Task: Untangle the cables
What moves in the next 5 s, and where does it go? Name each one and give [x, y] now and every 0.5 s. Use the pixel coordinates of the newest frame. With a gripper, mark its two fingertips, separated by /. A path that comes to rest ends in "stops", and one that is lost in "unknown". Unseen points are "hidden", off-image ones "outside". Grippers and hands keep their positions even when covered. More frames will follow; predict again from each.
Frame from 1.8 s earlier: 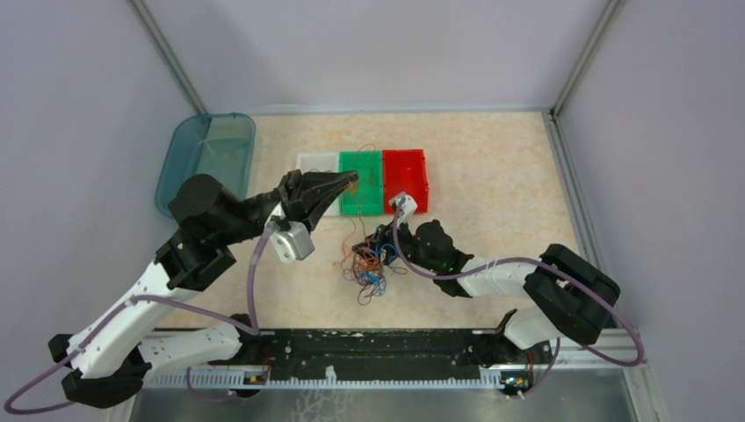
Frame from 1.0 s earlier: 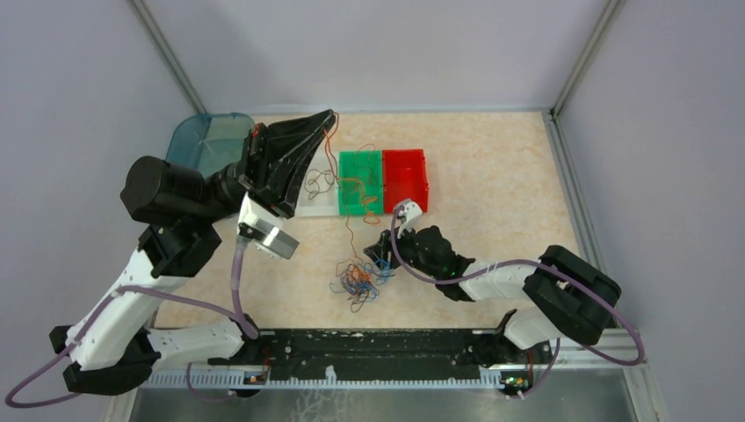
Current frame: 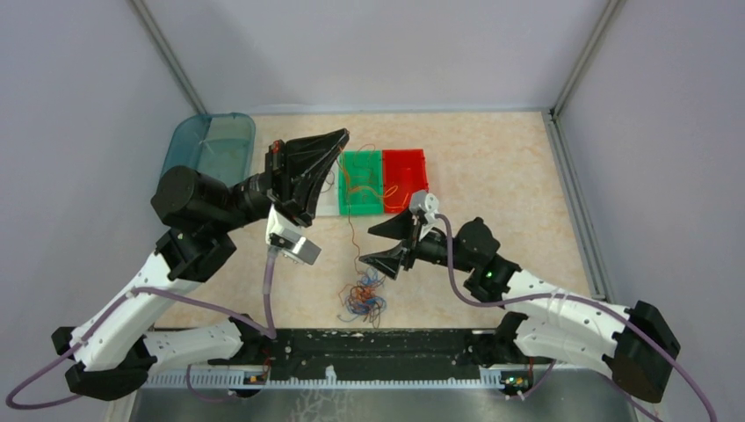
orange cable: [360, 194] [358, 179] [334, 152] [352, 178] [378, 191] [371, 185] [363, 180] stops
robot's left gripper: [348, 133]/[348, 133] [351, 120]/[351, 120] [297, 76]/[297, 76] [353, 124]/[353, 124] [367, 134]/[367, 134] [358, 129]/[358, 129] [352, 139]/[352, 139] [363, 152]/[363, 152] [362, 151]/[367, 168] [355, 138]/[361, 169] [343, 240]/[337, 270]
robot's right gripper: [359, 256]/[367, 230] [339, 255]/[345, 238] [350, 250]/[360, 239] [364, 230]/[379, 220] [409, 210]/[428, 207] [414, 211]/[434, 208] [420, 210]/[439, 207] [420, 211]/[440, 208] [420, 212]/[440, 209] [416, 210]/[437, 206] [403, 224]/[422, 217]

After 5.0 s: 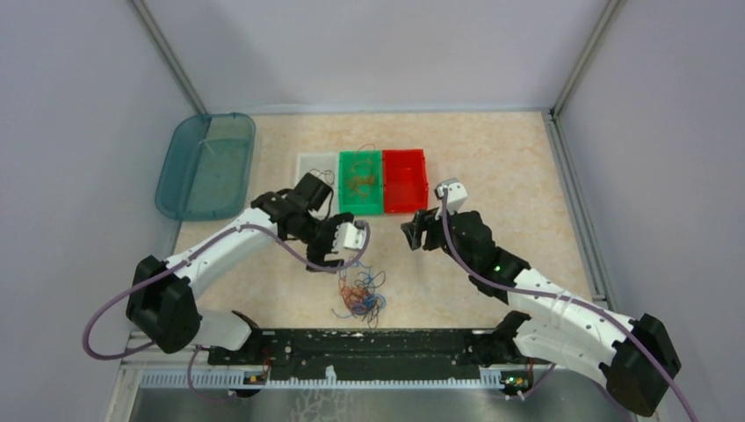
orange cable: [355, 296] [355, 296] [355, 296] [358, 288] [365, 264] [370, 247] [367, 249] [368, 240] [376, 235] [371, 213] [357, 178]
dark brown cable: [361, 301] [361, 301] [361, 301] [364, 298] [372, 276] [375, 260] [370, 262] [374, 262] [382, 274] [380, 267] [370, 245]
blue cable: [364, 291] [366, 293] [367, 294] [367, 294] [370, 271] [374, 259] [372, 262] [376, 267] [381, 283] [377, 279] [364, 260]
robot's left gripper: [343, 242]/[337, 272] [348, 276]/[342, 294] [345, 277]/[342, 288] [348, 273]/[348, 273] [361, 241]/[361, 241] [364, 232]/[364, 232] [365, 234]/[365, 234] [368, 228]/[368, 228] [373, 197]/[373, 197] [357, 119]/[357, 119] [313, 38]/[313, 38]
robot's right gripper: [403, 224]/[422, 217] [404, 227]/[422, 221] [404, 228]/[421, 222] [403, 228]/[419, 222] [391, 234]/[408, 224] [367, 239]/[380, 227] [364, 230]/[378, 220] [356, 233]/[369, 223] [351, 241]/[364, 232] [362, 247]/[375, 240] [367, 252]/[380, 245]

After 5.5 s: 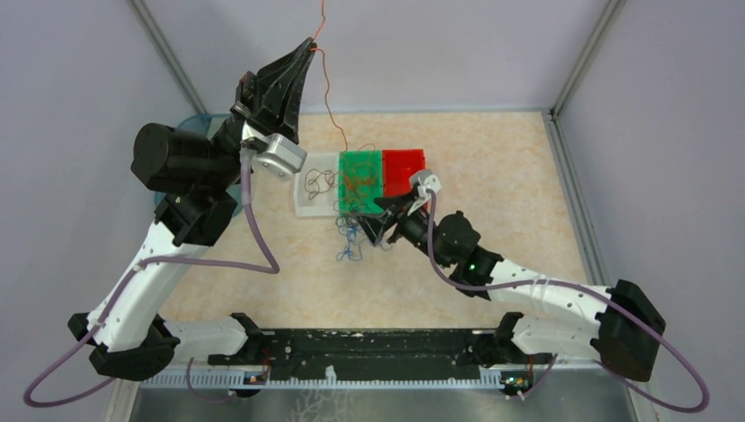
orange cable: [343, 146] [349, 153] [348, 146] [333, 147] [323, 107] [325, 148] [376, 121] [379, 140] [374, 152] [369, 163] [365, 177]
dark brown cable: [361, 224] [365, 249] [369, 243] [375, 250] [376, 250] stops
blue cable: [353, 241] [364, 262] [361, 263] [363, 267] [368, 268] stops
robot's left gripper: [314, 41]/[314, 41] [324, 50]/[324, 50] [309, 26]/[309, 26] outside outside outside [360, 34]/[360, 34] [360, 45]/[360, 45] [356, 52]/[356, 52] [355, 78]/[355, 78] [360, 129]/[360, 129]
robot's right gripper: [354, 214]/[373, 199] [336, 193]/[353, 179] [356, 245]/[365, 239] [368, 251]/[368, 250] [379, 252]/[379, 252] [370, 248]/[383, 244] [382, 234]/[395, 229] [399, 232]/[412, 229] [411, 226]/[423, 225] [414, 223]/[426, 222] [418, 218]/[430, 219]

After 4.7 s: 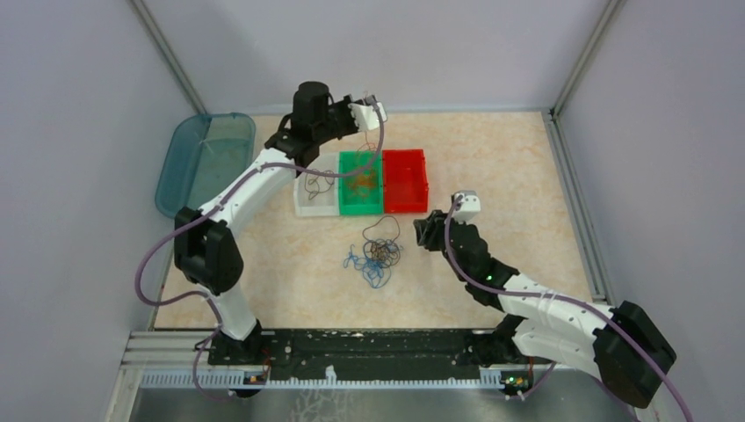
orange cable: [367, 169] [364, 182] stops
dark brown cable: [381, 246] [381, 246] [381, 246] [381, 246] [381, 246] [381, 246] [381, 246] [381, 246] [380, 246] [374, 244] [366, 254]
robot's left gripper: [359, 109]/[359, 109] [359, 143]/[359, 143] [362, 164]/[362, 164] [362, 173]/[363, 175] [363, 130]/[372, 163] [350, 152]/[359, 186] [342, 151]/[352, 187] [341, 156]/[351, 192] [340, 156]/[350, 192] [341, 183]/[347, 220] [352, 200]/[355, 237]
robot's right gripper: [416, 220]/[428, 220] [417, 219]/[428, 219] [417, 221]/[429, 222] [419, 222]/[430, 222] [410, 223]/[423, 223] [388, 224]/[400, 223] [384, 229]/[393, 227] [391, 221]/[409, 218] [392, 225]/[393, 225] [372, 204]/[373, 204] [355, 210]/[355, 210]

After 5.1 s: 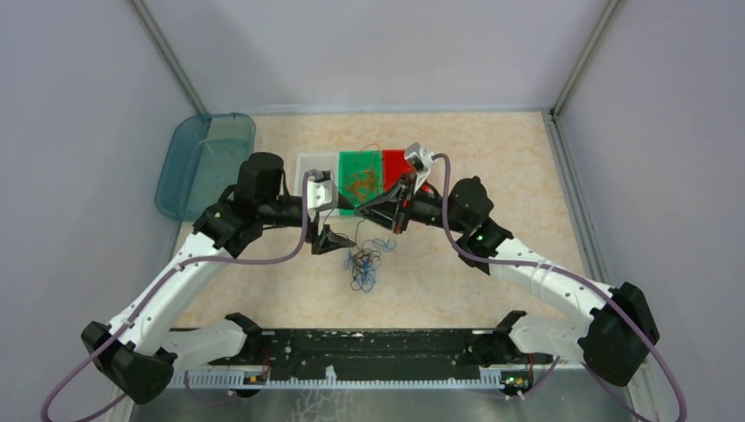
dark brown cable: [364, 256] [360, 262] [357, 257] [357, 253] [347, 250] [339, 238] [343, 230] [353, 216] [340, 193] [331, 177] [331, 188]
blue cable: [368, 266] [364, 269] [363, 268] [364, 267] [352, 265] [337, 253] [339, 250] [354, 258] stops
robot's left gripper: [355, 209]/[356, 243] [360, 231]/[360, 243] [360, 225]/[360, 225] [359, 211]/[359, 211] [359, 200]/[359, 200] [361, 177]/[361, 177] [363, 160]/[363, 160] [345, 120]/[345, 120] [307, 56]/[307, 56] outside [293, 54]/[293, 54]
robot's right gripper: [354, 209]/[354, 209] [348, 210]/[348, 210] [358, 222]/[364, 206] [357, 240]/[362, 226] [344, 240]/[346, 233] [340, 247]/[341, 243] [339, 250]/[342, 246] [357, 253]/[361, 249] [366, 252]/[378, 245] [379, 246]/[395, 239] [366, 232]/[387, 211]

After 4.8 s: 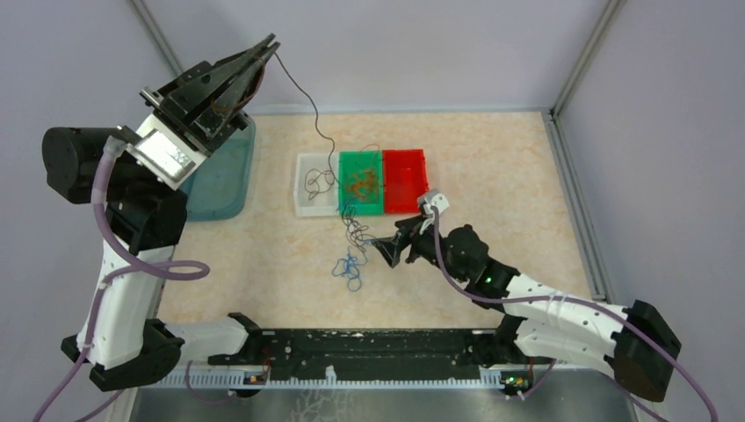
dark brown cable: [333, 177] [326, 212] [344, 210] [322, 221] [326, 222] [330, 209] [334, 194] [337, 193] [328, 185] [311, 183] [303, 189]
robot's left gripper: [275, 38]/[275, 38] [309, 72]/[309, 72] [312, 76]/[312, 76] [308, 61]/[308, 61] [296, 55]/[296, 55] [296, 55]/[296, 55] [297, 57]/[297, 57] [300, 55]/[300, 55] [282, 35]/[282, 35] outside outside
robot's right gripper: [372, 239]/[394, 223] [347, 209]/[366, 183] [323, 213]/[334, 195] [331, 238]/[340, 226] [339, 249]/[350, 235] [346, 251]/[356, 235] [349, 249]/[359, 229] [340, 236]/[351, 223] [346, 240]/[350, 235] [353, 252]/[356, 250] [340, 252]/[356, 231]

